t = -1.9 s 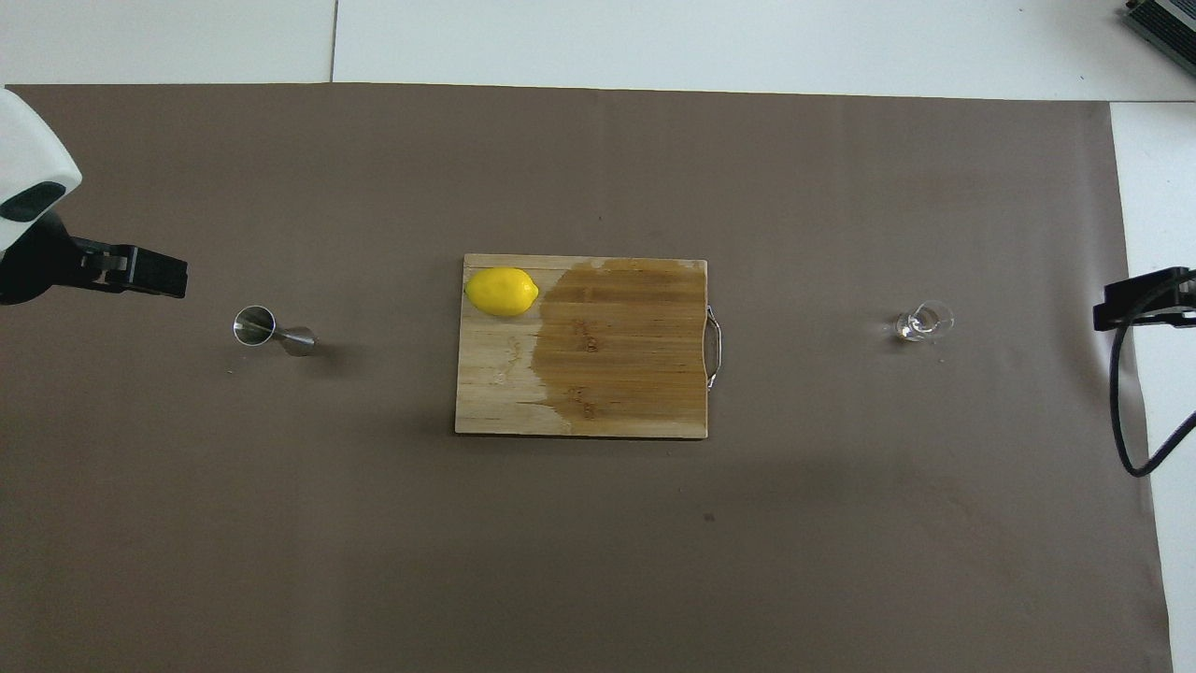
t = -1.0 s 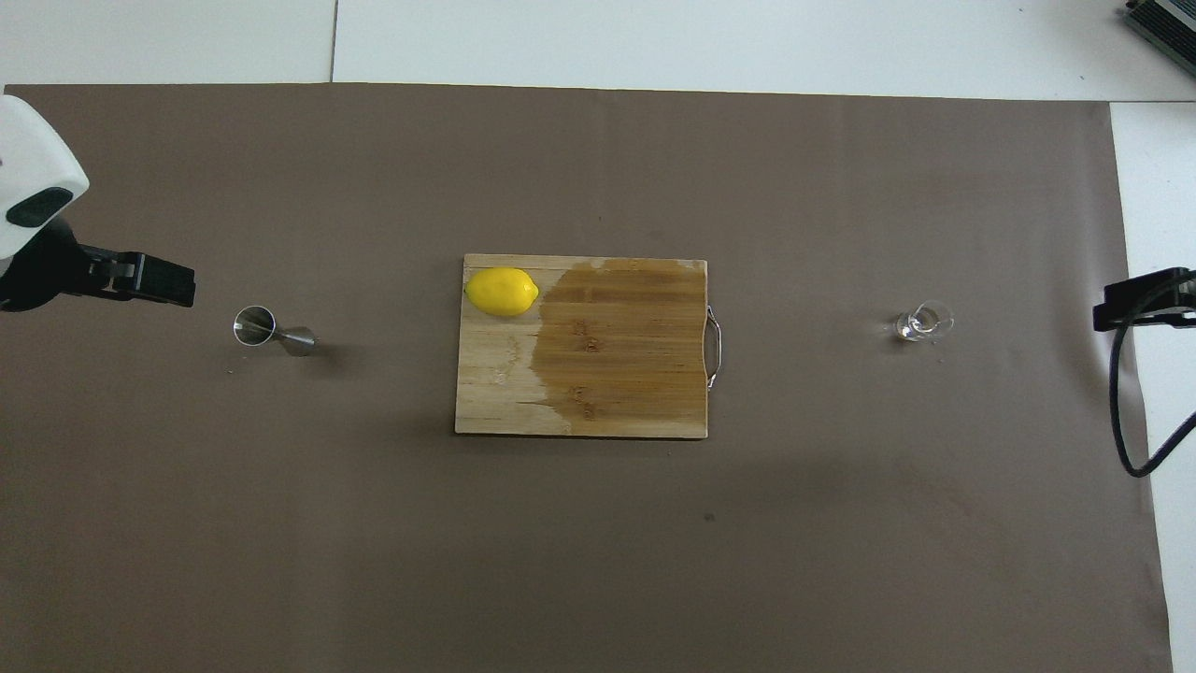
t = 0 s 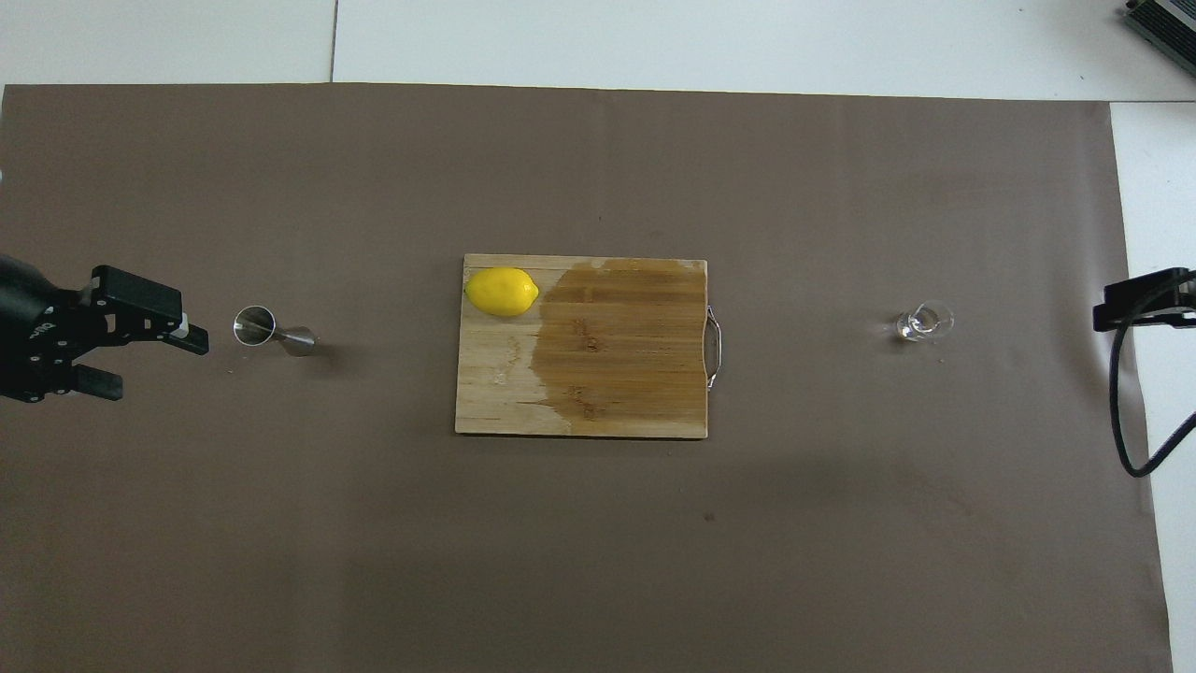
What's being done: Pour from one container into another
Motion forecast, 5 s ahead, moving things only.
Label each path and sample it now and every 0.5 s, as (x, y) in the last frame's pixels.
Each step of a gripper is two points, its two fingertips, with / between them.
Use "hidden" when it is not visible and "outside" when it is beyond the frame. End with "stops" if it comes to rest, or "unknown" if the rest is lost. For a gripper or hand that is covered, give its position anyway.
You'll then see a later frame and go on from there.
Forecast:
robot's left gripper: (199, 343)/(117, 386) (202, 318)/(147, 395) (202, 290)/(167, 380) (200, 288)/(174, 377) (222, 298)/(202, 383) (222, 296)/(210, 379) (234, 289)/(227, 368) (246, 288)/(240, 364) (244, 270)/(240, 344) (254, 278)/(248, 349) (256, 290)/(250, 361)

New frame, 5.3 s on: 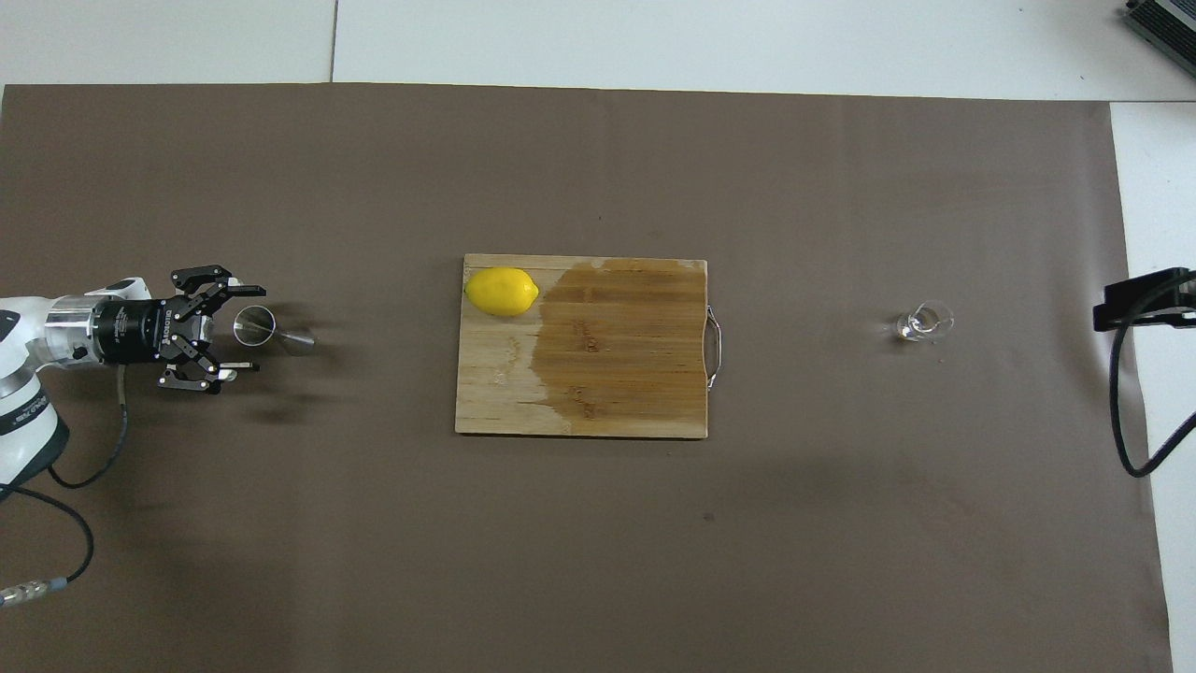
steel jigger: (273, 331) (273, 331) (273, 331) (273, 331) (273, 331) (273, 331) (273, 330) (274, 329) (280, 325) (295, 313) (336, 284)
robot's left gripper: (258, 294)/(252, 363) (266, 294)/(262, 363) (268, 294)/(264, 363) (258, 292)/(255, 362) (257, 292)/(254, 361) (257, 293)/(254, 358) (262, 302)/(260, 348) (263, 306)/(262, 343) (269, 304)/(267, 341) (283, 287)/(280, 326) (329, 253)/(325, 295)

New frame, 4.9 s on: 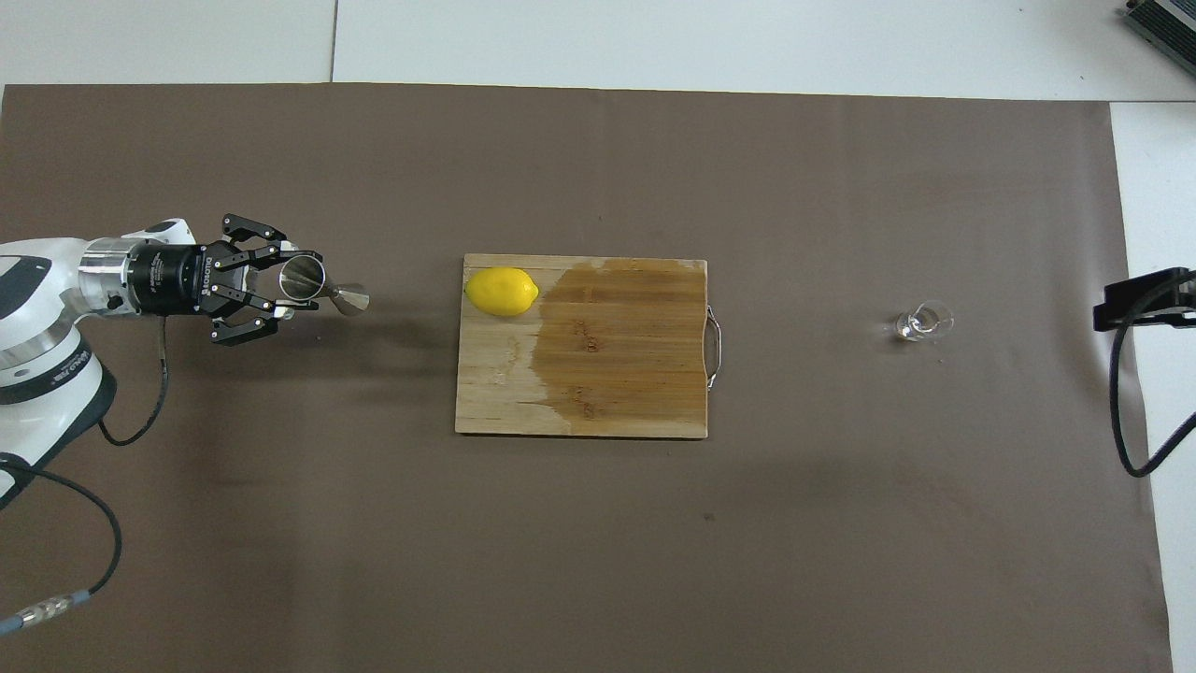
steel jigger: (321, 286) (419, 269) (516, 287) (567, 304) (580, 320) (584, 330) (592, 335) stops
robot's left gripper: (317, 258)/(313, 300) (423, 241)/(419, 285) (530, 265)/(526, 307) (573, 280)/(572, 321) (583, 297)/(581, 336) (588, 308)/(586, 346) (595, 311)/(593, 351) (586, 296)/(583, 366) (554, 277)/(546, 349) (468, 259)/(444, 335) (378, 274)/(329, 344)

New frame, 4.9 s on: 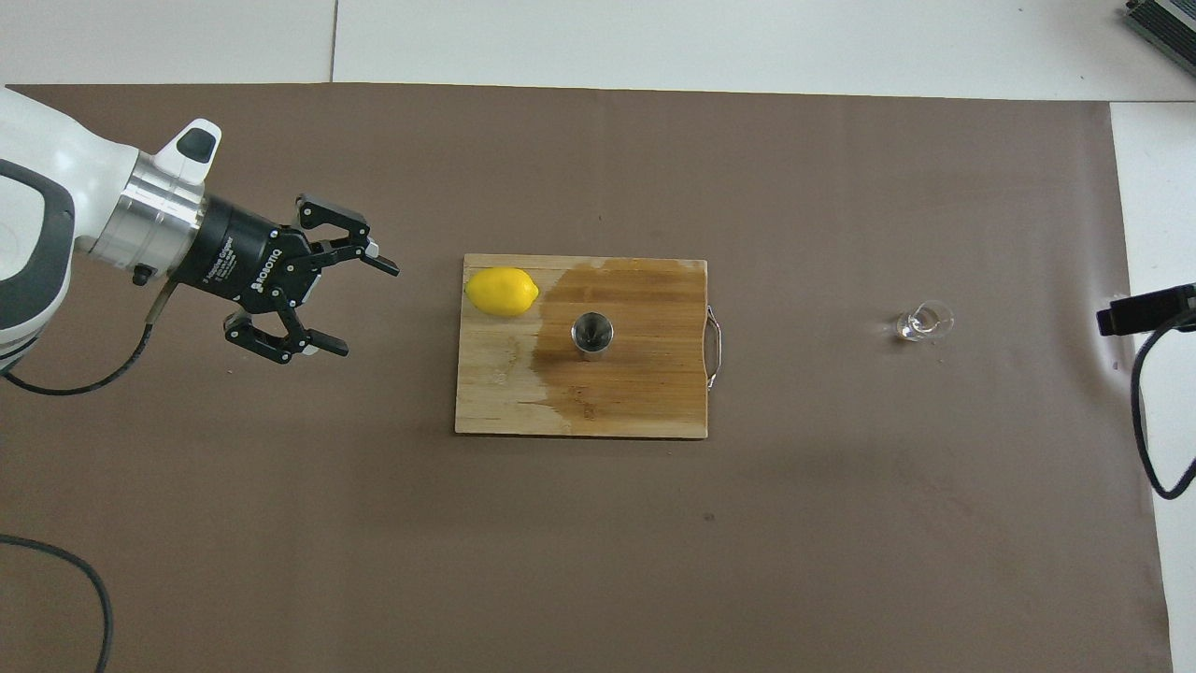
robot's left gripper: (390, 270)/(346, 343) (297, 289)/(225, 330) (254, 292)/(161, 294) (255, 279)/(160, 265) (202, 309)/(106, 285) (151, 316)/(55, 293) (180, 308)/(78, 307) (189, 299)/(90, 301) (223, 305)/(125, 303) (206, 302)/(107, 303) (206, 302)/(107, 303)
robot's right gripper: outside/(1109, 321) (1146, 320)/(1086, 360) (1078, 303)/(1046, 359) (1003, 295)/(985, 355) (961, 303)/(956, 366) (941, 298)/(936, 359) (937, 294)/(931, 356) (930, 289)/(923, 350) (922, 286)/(915, 343) (914, 297)/(910, 331) (915, 286)/(910, 318)

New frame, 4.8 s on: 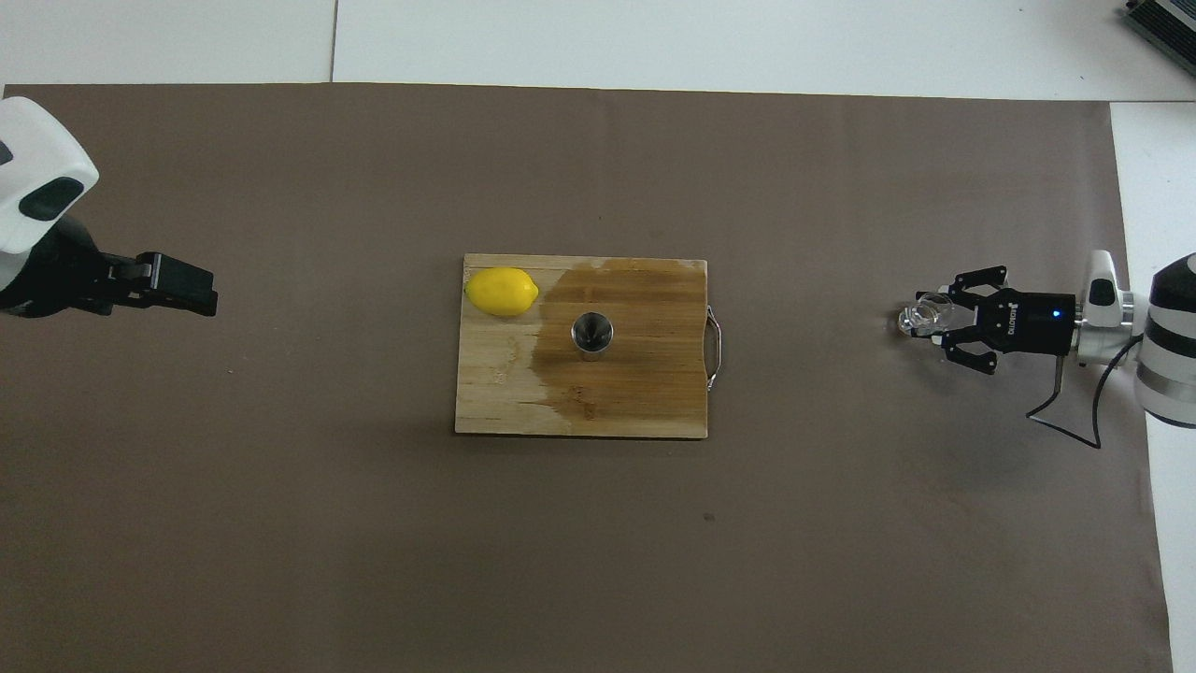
clear shot glass: (925, 318) (923, 279) (880, 255) (771, 250) (679, 278) (656, 297) (644, 312) (639, 312) (629, 317) stops
robot's left gripper: (206, 302)/(107, 303) (206, 302)/(107, 303) (206, 302)/(107, 303) (206, 302)/(107, 303) (206, 302)/(107, 303) (206, 302)/(107, 303) (206, 302)/(107, 303) (205, 303)/(107, 303) (177, 300)/(77, 304) (158, 307)/(54, 308) (160, 307)/(56, 308)
robot's right gripper: (915, 296)/(910, 328) (912, 258)/(906, 292) (865, 233)/(860, 271) (760, 228)/(754, 266) (671, 262)/(665, 298) (656, 279)/(649, 317) (643, 297)/(635, 335) (639, 306)/(630, 342) (639, 301)/(626, 337) (632, 312)/(620, 348) (639, 312)/(625, 348)

